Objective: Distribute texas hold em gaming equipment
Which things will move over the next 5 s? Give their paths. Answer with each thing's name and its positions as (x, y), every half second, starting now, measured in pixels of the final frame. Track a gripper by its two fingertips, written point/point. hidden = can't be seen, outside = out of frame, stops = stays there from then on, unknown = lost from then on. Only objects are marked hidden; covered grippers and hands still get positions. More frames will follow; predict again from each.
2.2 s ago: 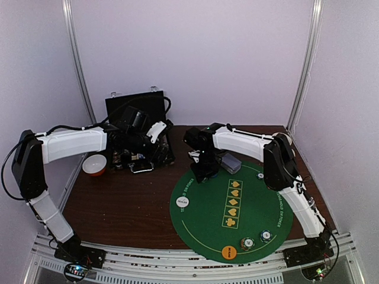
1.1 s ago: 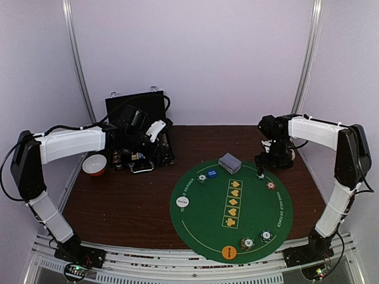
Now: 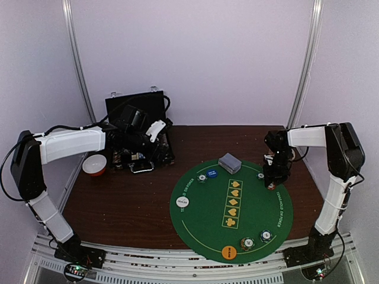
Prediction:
red poker chip stack: (271, 185) (268, 177) (263, 174) (261, 175) (261, 175) (261, 175) (256, 177) (234, 180) (216, 181) stops
dark blue poker chip stack: (261, 176) (261, 176) (261, 176) (261, 176) (261, 176) (261, 177) (256, 179) (234, 182) (216, 182) stops
right gripper: (267, 186)/(275, 184) (264, 178)/(272, 175) (258, 175)/(269, 172) (255, 177)/(270, 173) (256, 178)/(268, 175) (257, 178)/(265, 175) (251, 180)/(260, 177) (230, 183)/(239, 179) (211, 185)/(220, 180) (211, 184)/(222, 180) (209, 180)/(225, 173)

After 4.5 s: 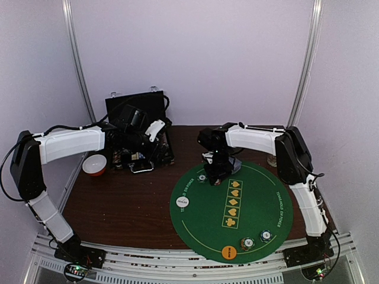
deck of playing cards: (230, 163) (230, 163) (230, 163) (230, 163) (230, 163) (230, 163) (230, 162) (228, 160) (215, 149) (183, 153) (173, 156)
left gripper: (155, 165)/(161, 163) (155, 165)/(161, 163) (155, 165)/(161, 163) (155, 165)/(161, 163) (155, 165)/(161, 163) (155, 165)/(161, 163) (155, 165)/(161, 163) (154, 164)/(160, 161) (154, 158)/(161, 154) (165, 151)/(166, 142) (171, 153)/(170, 142)
right gripper: (211, 185)/(221, 180) (209, 180)/(225, 174) (222, 156)/(238, 149) (228, 160)/(239, 151) (227, 165)/(236, 155) (227, 171)/(235, 160) (229, 172)/(234, 160) (229, 169)/(231, 157) (218, 159)/(218, 146) (188, 160)/(186, 148) (179, 162)/(176, 150)

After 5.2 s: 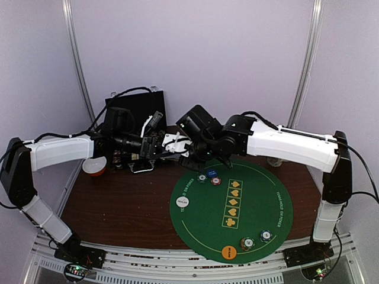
deck of playing cards: (173, 156) (173, 158) (174, 170) (174, 170) (174, 168) (176, 167) (179, 167) (180, 167) (179, 166) stops
blue-backed playing card: hidden hidden hidden hidden hidden hidden (180, 166) (179, 165) (177, 162) (175, 160) (175, 160)
left gripper: (172, 156)/(172, 144) (172, 157)/(172, 146) (172, 163)/(173, 153) (172, 163)/(173, 153) (172, 162)/(172, 152) (173, 162)/(173, 152) (176, 163)/(177, 155) (177, 162)/(179, 157) (175, 163)/(177, 156) stops
right gripper: (178, 162)/(175, 150) (178, 164)/(175, 152) (177, 179)/(175, 163) (177, 179)/(176, 164) (179, 176)/(176, 162) (180, 174)/(178, 160) (184, 175)/(181, 159) (184, 175)/(180, 159) (181, 172)/(177, 159) (179, 170)/(173, 159) (178, 170)/(172, 158)

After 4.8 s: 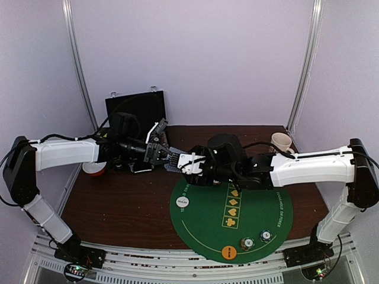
deck of playing cards: (176, 164) (178, 164) (179, 165) (179, 165) (179, 165) (179, 164) (180, 164) (182, 163) (185, 164) (188, 163) (193, 161)
blue-backed playing card: (175, 159) (176, 160) (177, 162) (177, 162) (177, 162) (177, 162) (175, 160) (175, 158) (178, 154) (177, 147) (161, 133)
left gripper: (173, 163)/(175, 155) (174, 162)/(176, 155) (175, 162)/(178, 155) (176, 162)/(178, 156) (175, 162)/(178, 156) (175, 160)/(177, 153) (173, 157)/(175, 153) (172, 154)/(174, 151) (173, 148)/(174, 146) (169, 140)/(169, 138) (154, 127)/(154, 125)
right gripper: (178, 170)/(172, 159) (178, 170)/(172, 157) (179, 169)/(173, 156) (179, 169)/(174, 156) (179, 169)/(174, 156) (179, 169)/(174, 156) (180, 169)/(175, 156) (182, 169)/(176, 156) (184, 169)/(178, 157) (187, 169)/(181, 157) (192, 167)/(187, 154)

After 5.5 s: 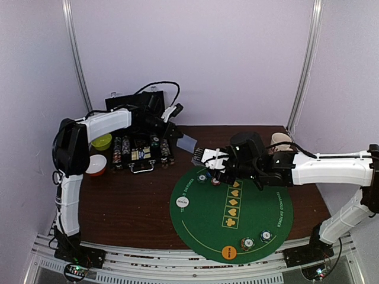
deck of playing cards: (201, 160) (201, 160) (201, 160) (201, 160) (201, 160) (203, 160) (204, 160) (205, 161) (206, 161) (209, 160) (214, 159)
blue-backed playing card: (187, 143) (192, 159) (192, 163) (196, 164) (198, 164) (198, 164) (198, 164) (199, 165) (200, 166) (193, 160) (193, 160)
left gripper: (182, 137)/(183, 135) (189, 152)/(191, 151) (188, 159)/(189, 157) (188, 160)/(190, 158) (189, 162)/(192, 160) (188, 154)/(194, 150) (186, 147)/(196, 143) (188, 154)/(197, 150) (191, 160)/(198, 156) (187, 137)/(194, 133) (183, 144)/(193, 140)
right gripper: (200, 166)/(196, 154) (200, 166)/(195, 154) (200, 166)/(195, 154) (200, 166)/(195, 154) (200, 166)/(195, 154) (201, 166)/(197, 154) (203, 166)/(198, 153) (203, 167)/(199, 154) (205, 167)/(200, 154) (208, 166)/(203, 152) (213, 165)/(208, 150)

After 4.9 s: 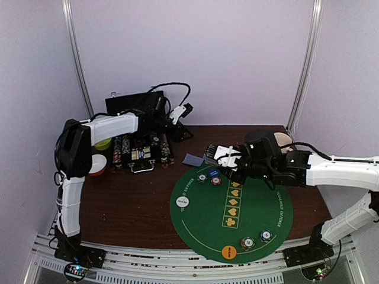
deck of playing cards: (214, 159) (214, 160) (215, 159) (216, 157) (221, 154) (227, 151) (232, 150) (237, 151) (238, 153) (238, 156) (239, 158)
blue-backed playing card: (193, 160) (193, 161) (194, 161) (194, 162) hidden hidden hidden (204, 249) stops
left gripper: (183, 141)/(193, 137) (183, 173)/(189, 166) (187, 173)/(192, 166) (187, 169)/(191, 163) (184, 176)/(187, 174) (187, 219)/(190, 217) (192, 247)/(195, 246) (202, 250)/(205, 248) (200, 249)/(203, 248) (197, 248)/(200, 247) (194, 247)/(197, 245)
right gripper: (213, 164)/(208, 150) (213, 166)/(208, 152) (214, 165)/(210, 150) (216, 163)/(212, 148) (220, 160)/(216, 144) (227, 157)/(223, 140) (232, 156)/(229, 138) (237, 157)/(232, 138) (238, 160)/(233, 140) (238, 162)/(234, 143) (239, 165)/(235, 146)

